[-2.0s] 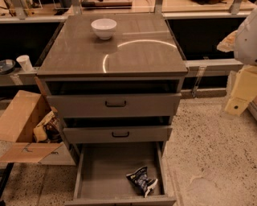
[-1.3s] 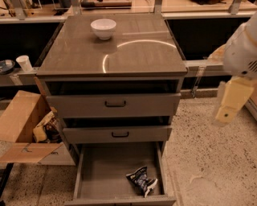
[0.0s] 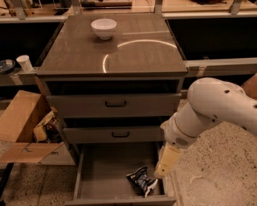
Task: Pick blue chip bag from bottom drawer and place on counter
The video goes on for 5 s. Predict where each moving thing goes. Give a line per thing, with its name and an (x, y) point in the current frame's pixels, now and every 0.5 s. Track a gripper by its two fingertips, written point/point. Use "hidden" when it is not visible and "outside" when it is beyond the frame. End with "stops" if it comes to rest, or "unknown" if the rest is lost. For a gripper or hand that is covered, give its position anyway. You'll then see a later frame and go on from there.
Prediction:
robot gripper: (158, 177)/(161, 126) (165, 178)/(167, 131) (173, 181)/(174, 141) (168, 184)/(168, 148) (161, 185)/(163, 155) (159, 187)/(160, 156) (155, 190)/(155, 159) (152, 191)/(153, 162) (150, 193)/(151, 165) (147, 188)/(147, 173) (147, 182)/(147, 175)

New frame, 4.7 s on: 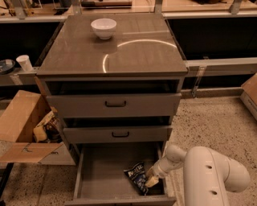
blue chip bag: (139, 177) (142, 179) (144, 178) (146, 176) (145, 170) (145, 160) (147, 153) (148, 151) (149, 137) (151, 120) (153, 104)
robot gripper: (146, 185)/(147, 175) (147, 180)/(147, 175) (150, 177)/(149, 174) (153, 175)/(152, 172) (154, 169)/(154, 167) (156, 160)/(156, 157) (160, 152)/(159, 149) (161, 149)/(161, 146) (163, 135)/(163, 133) (166, 116)/(166, 114) (169, 97)/(168, 94)

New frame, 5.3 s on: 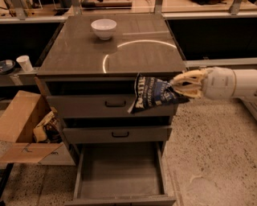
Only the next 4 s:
blue chip bag: (154, 93) (149, 80) (147, 61) (146, 48) (141, 47) (136, 46) (136, 47) (134, 49) (136, 53)
robot gripper: (171, 85)/(170, 82) (166, 74)/(165, 70) (163, 55)/(163, 51) (161, 41)/(161, 38) (155, 40)/(155, 37) (149, 39)/(149, 36) (148, 38)/(148, 35) (147, 44)/(149, 30) (149, 59)/(159, 10)

